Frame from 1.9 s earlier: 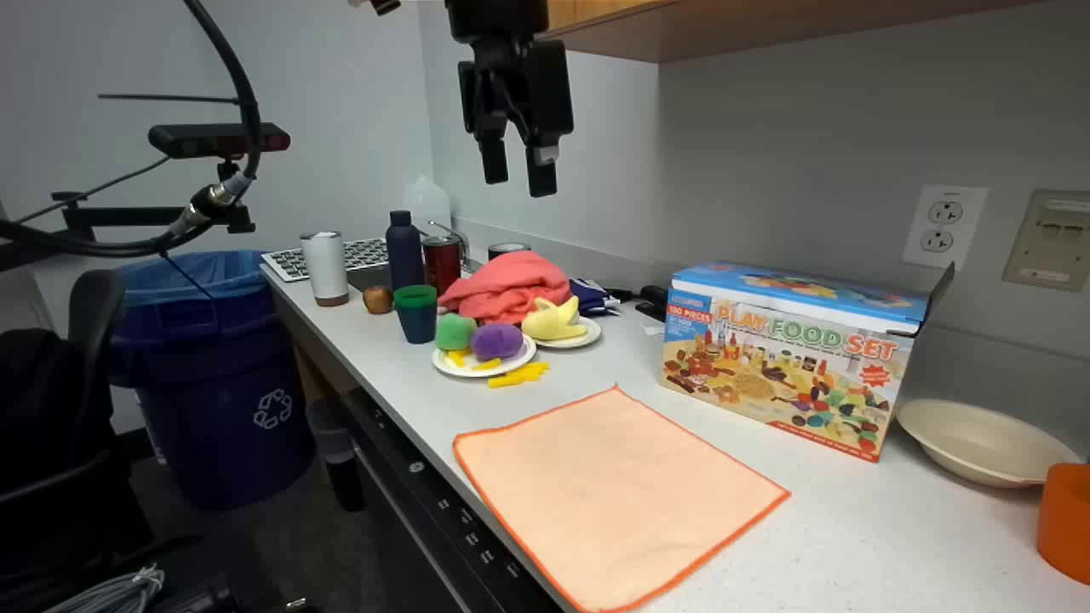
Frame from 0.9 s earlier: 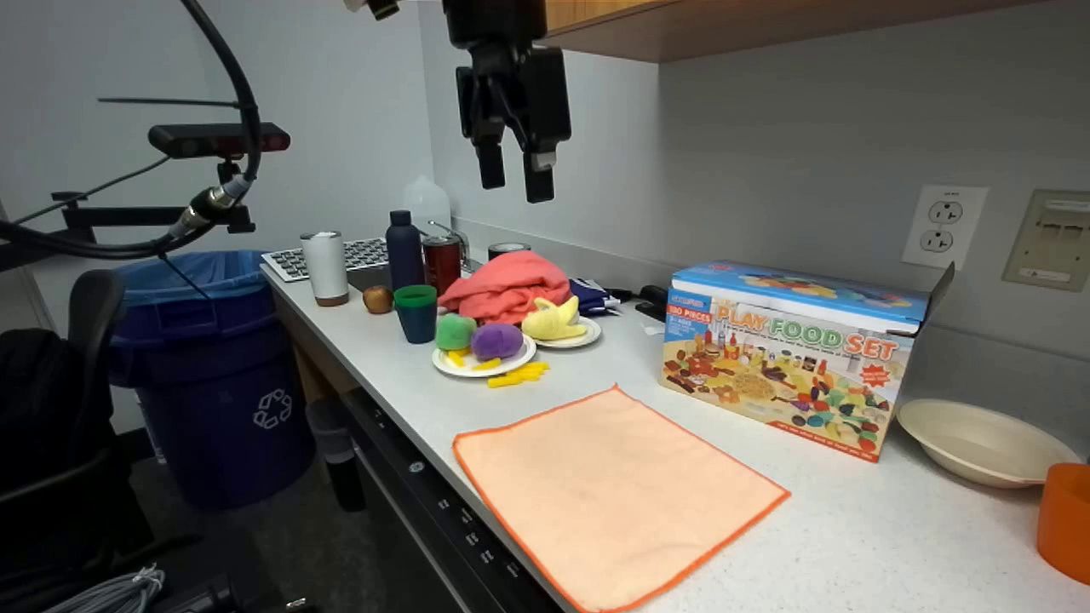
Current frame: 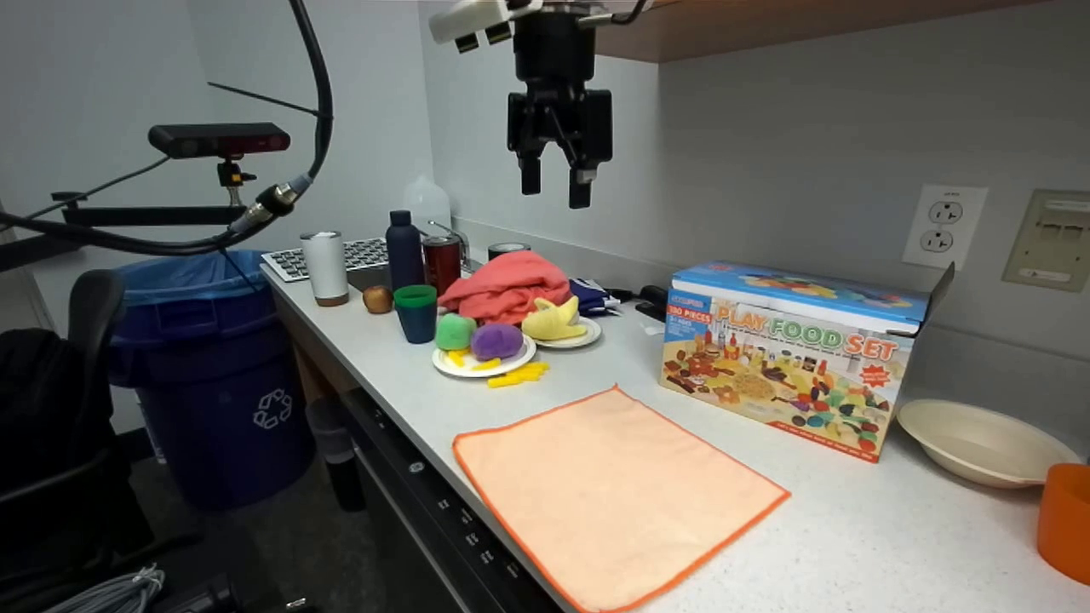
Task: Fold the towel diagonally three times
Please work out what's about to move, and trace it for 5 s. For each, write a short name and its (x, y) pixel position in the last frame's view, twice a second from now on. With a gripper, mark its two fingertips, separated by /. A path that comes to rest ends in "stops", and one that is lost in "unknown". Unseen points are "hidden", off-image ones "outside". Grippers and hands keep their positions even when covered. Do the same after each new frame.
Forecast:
peach towel with orange trim: (613, 490) (613, 490) (613, 490) (613, 490) (613, 490) (613, 490) (613, 490) (613, 490) (606, 491) (598, 493) (589, 494)
gripper: (581, 207)/(536, 195) (579, 267)/(533, 248) (562, 377)/(517, 342) (557, 390)/(513, 353) (535, 423)/(490, 384) (509, 456)/(451, 418) (492, 449)/(431, 422) (503, 444)/(445, 421) (495, 455)/(458, 439) (478, 445)/(474, 443) (444, 450)/(443, 449)

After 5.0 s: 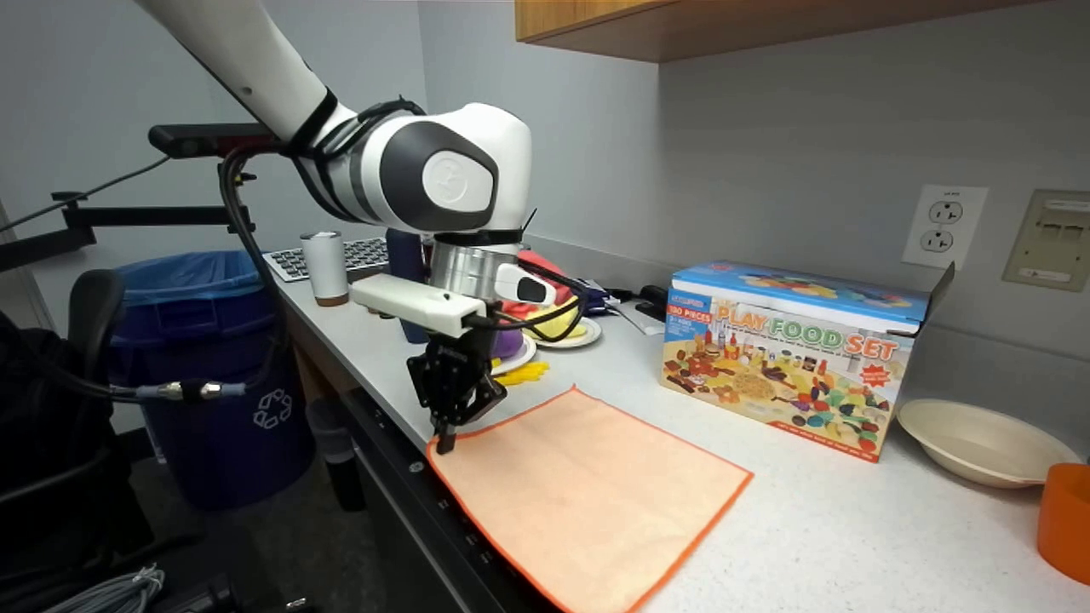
peach towel with orange trim: (589, 494) (601, 490) (613, 485) (622, 484) (632, 482) (637, 482) stops
gripper: (444, 450)/(443, 449) (493, 396)/(492, 396) (570, 389)/(569, 389) (635, 393)/(634, 393) (654, 404)/(653, 404) (668, 400)/(667, 400) (689, 395)/(669, 387) (686, 398)/(654, 385) (683, 405)/(651, 391) (684, 400)/(652, 387) (730, 370)/(684, 360)

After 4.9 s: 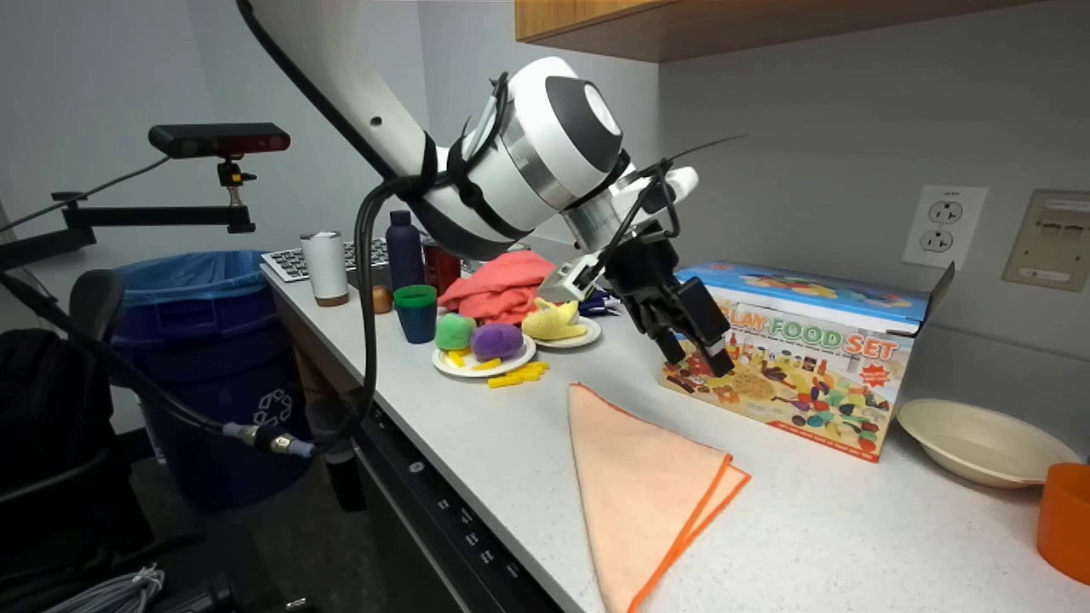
gripper: (724, 370)/(680, 360) (756, 392)/(693, 379) (785, 447)/(704, 430) (779, 454)/(698, 436) (726, 486)/(649, 454) (716, 552)/(630, 502) (696, 596)/(610, 534) outside/(606, 556) outside/(596, 579) outside outside

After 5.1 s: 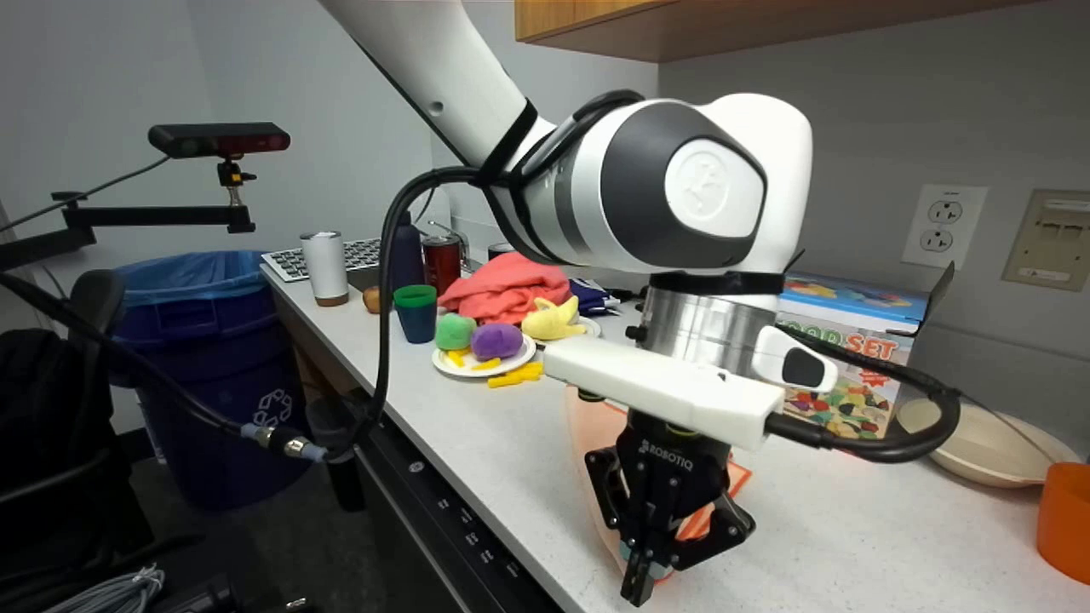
peach towel with orange trim: (640, 482) (644, 461) (638, 436) (629, 428) (625, 427) stops
gripper: (639, 603)/(636, 601) (655, 465)/(653, 464) (610, 373)/(608, 373) (569, 373)/(568, 373) (563, 376)/(562, 376) (566, 377)/(565, 377) (594, 364)/(566, 365) (624, 351)/(569, 354) (626, 353)/(570, 355) (631, 356)/(575, 357) (674, 386)/(614, 380)

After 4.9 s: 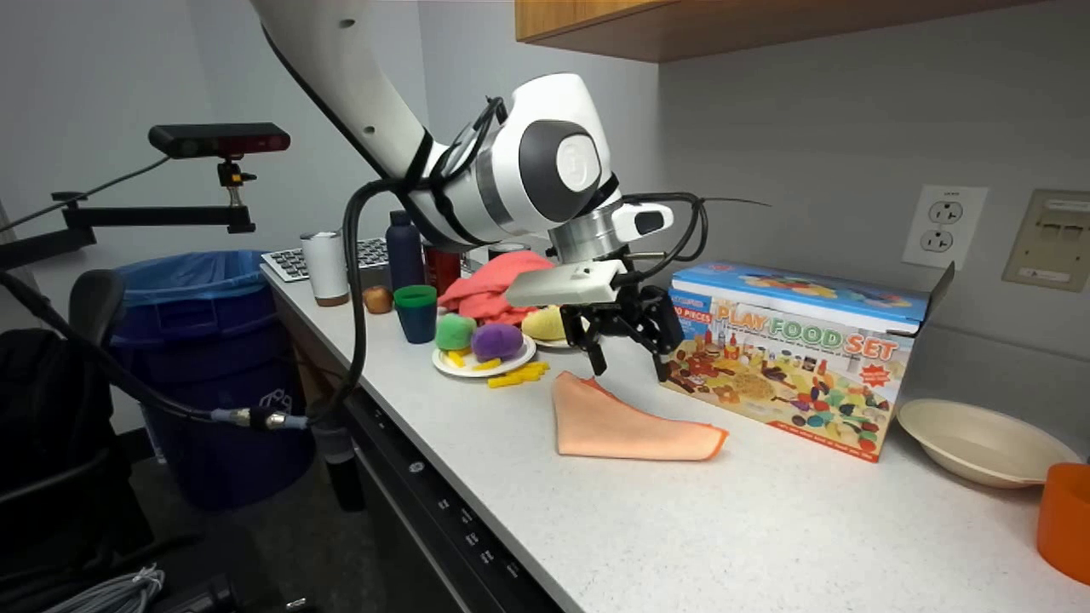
peach towel with orange trim: (620, 426) (620, 426) (620, 426) (620, 426) (625, 428) (629, 430) (631, 431) (633, 432) (640, 436) (649, 436) (665, 427)
gripper: (663, 377)/(604, 372) (700, 412)/(642, 397) (718, 433)/(668, 408) (717, 435)/(667, 410) (718, 464)/(668, 434) (737, 466)/(690, 439) (742, 465)/(688, 434) (757, 478)/(703, 445) (737, 475)/(716, 461) (732, 464)/(730, 463) (752, 399)/(750, 399)

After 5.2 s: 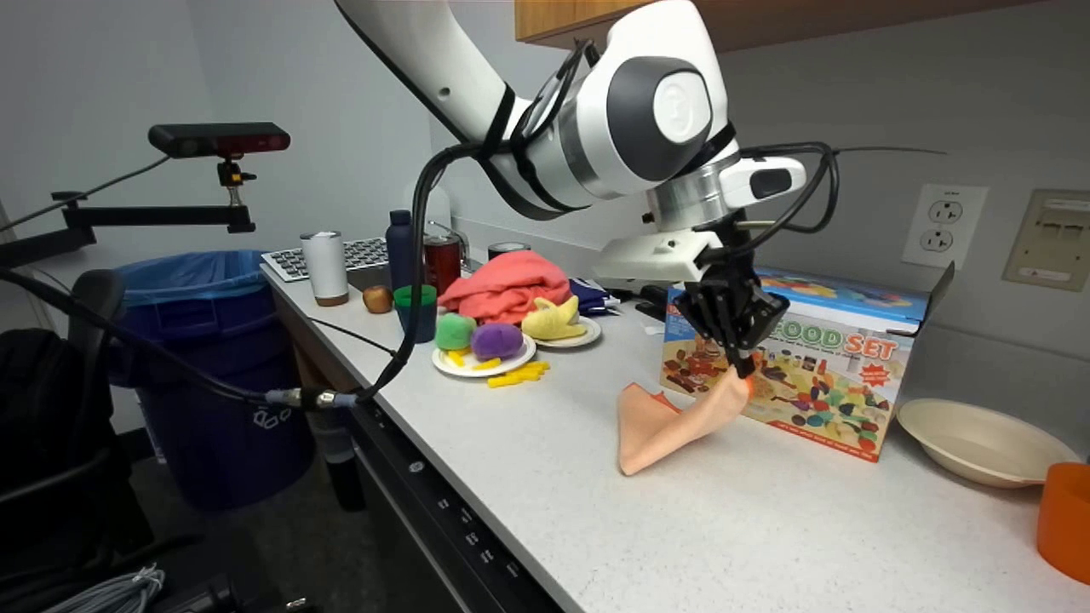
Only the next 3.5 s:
peach towel with orange trim: (673, 422) (661, 415) (652, 416) (644, 421) stops
gripper: (746, 374)/(744, 374) (693, 347)/(692, 347) (647, 339)/(645, 339) (629, 375)/(623, 374) (640, 375)/(607, 371) (664, 338)/(606, 334) (666, 333)/(604, 325) (635, 342)/(573, 331)

